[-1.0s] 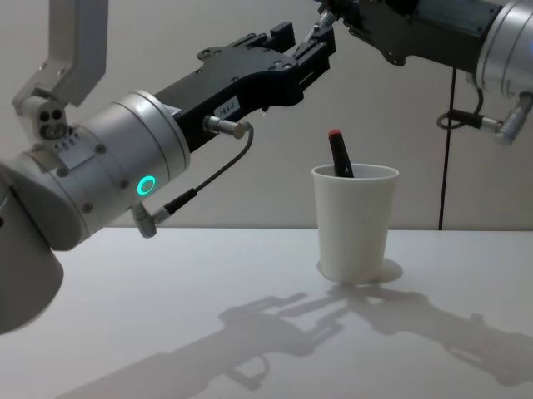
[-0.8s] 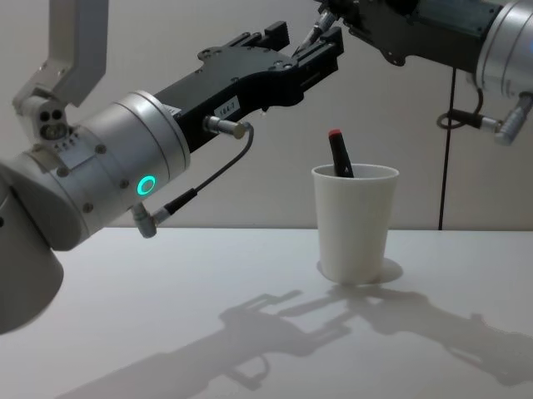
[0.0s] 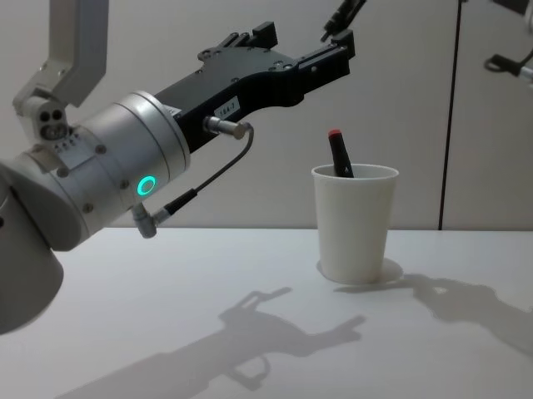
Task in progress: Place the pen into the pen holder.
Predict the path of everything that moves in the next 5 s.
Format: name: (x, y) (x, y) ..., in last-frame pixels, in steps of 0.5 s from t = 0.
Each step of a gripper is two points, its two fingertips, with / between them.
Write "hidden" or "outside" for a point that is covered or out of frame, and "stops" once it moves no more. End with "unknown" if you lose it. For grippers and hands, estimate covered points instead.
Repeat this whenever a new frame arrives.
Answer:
black and clear pen: (360, 0) (387, 18) (402, 39) (372, 77) (353, 135) (359, 196) (370, 207) stops
left gripper: (269, 32)/(347, 40) (269, 32)/(347, 40) (269, 32)/(347, 40) (269, 32)/(347, 40) (269, 32)/(347, 40) (269, 32)/(347, 40) (269, 32)/(347, 40) (262, 44)/(340, 53) (245, 73)/(321, 86) (198, 129)/(273, 150) (167, 159)/(240, 185)
right gripper: outside outside outside outside (342, 76)/(359, 74) (320, 89)/(357, 85) (324, 79)/(382, 72) (358, 61)/(425, 55) (386, 68)/(452, 62) (408, 112)/(479, 105) (434, 154)/(509, 145)

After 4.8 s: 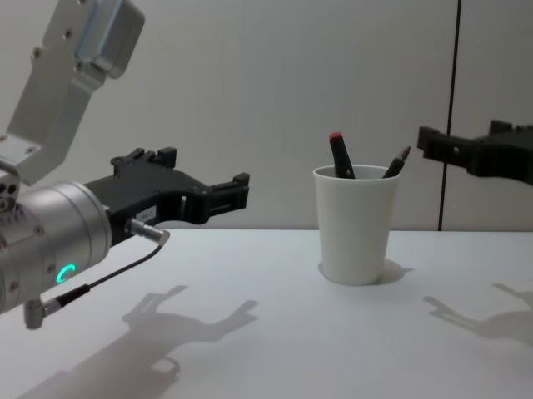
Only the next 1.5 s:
right gripper: (423, 138)/(496, 130) (451, 177)/(528, 168) (454, 182)/(530, 172) (457, 186)/(531, 176)

